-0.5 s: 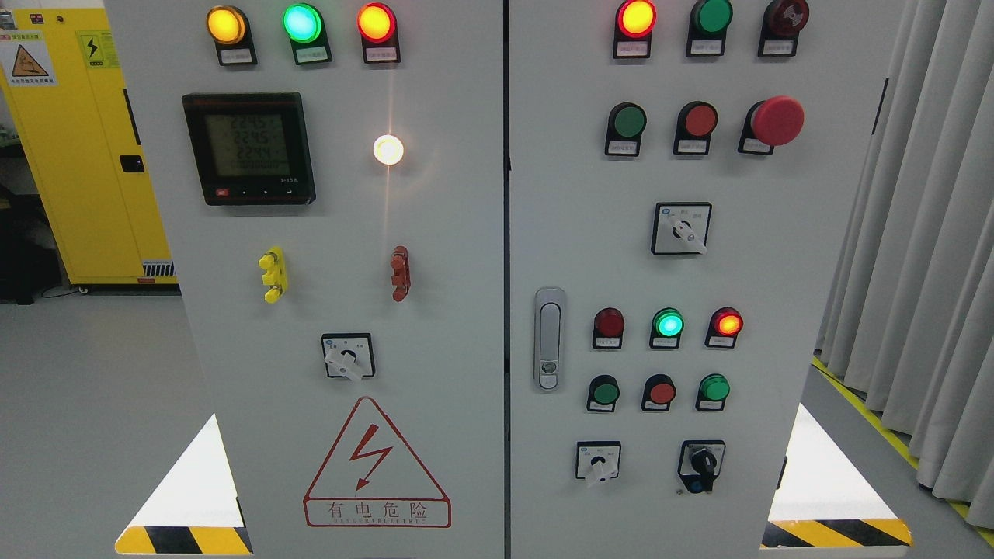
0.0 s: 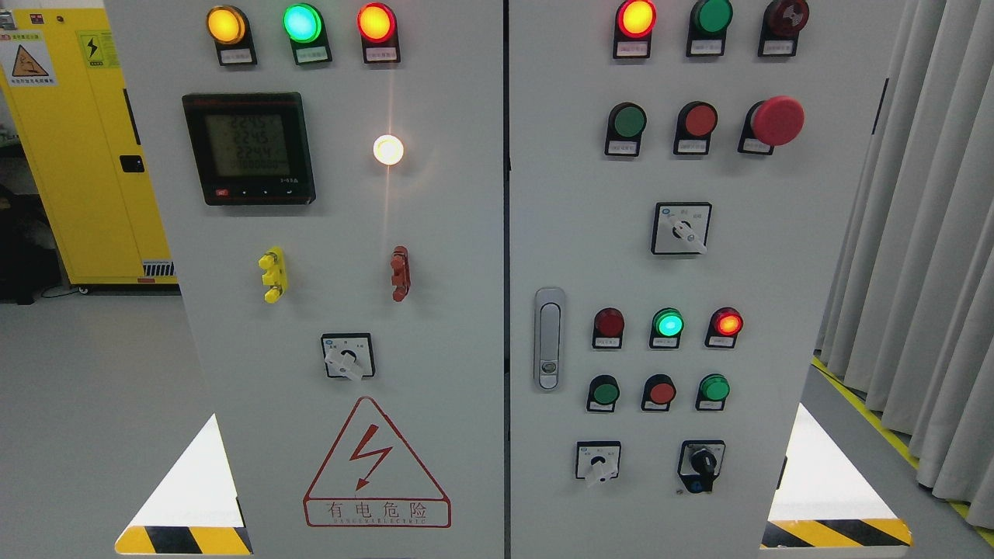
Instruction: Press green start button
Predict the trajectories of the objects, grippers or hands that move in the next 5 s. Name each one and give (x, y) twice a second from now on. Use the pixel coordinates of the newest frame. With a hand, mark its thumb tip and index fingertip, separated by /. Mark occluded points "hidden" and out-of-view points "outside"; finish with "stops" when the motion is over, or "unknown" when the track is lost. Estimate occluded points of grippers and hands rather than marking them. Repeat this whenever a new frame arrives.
right robot hand: outside outside outside outside outside outside outside (603, 543)/(604, 439) (601, 531)/(602, 429) (597, 510)/(599, 410) (600, 499)/(608, 401)

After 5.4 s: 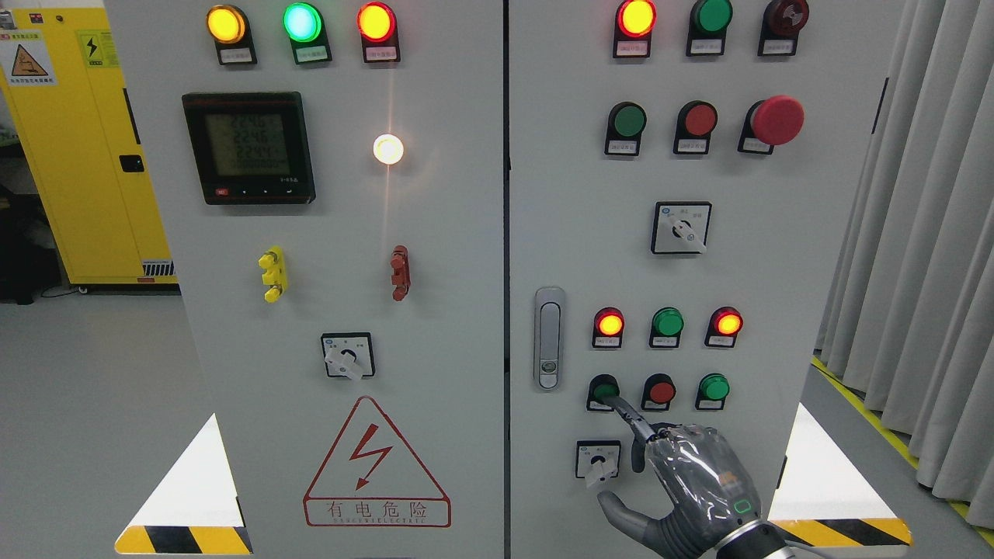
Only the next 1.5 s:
right robot hand: (603, 495)/(609, 398) (604, 492)/(610, 398) (596, 513)/(611, 412) (611, 535)/(621, 435)

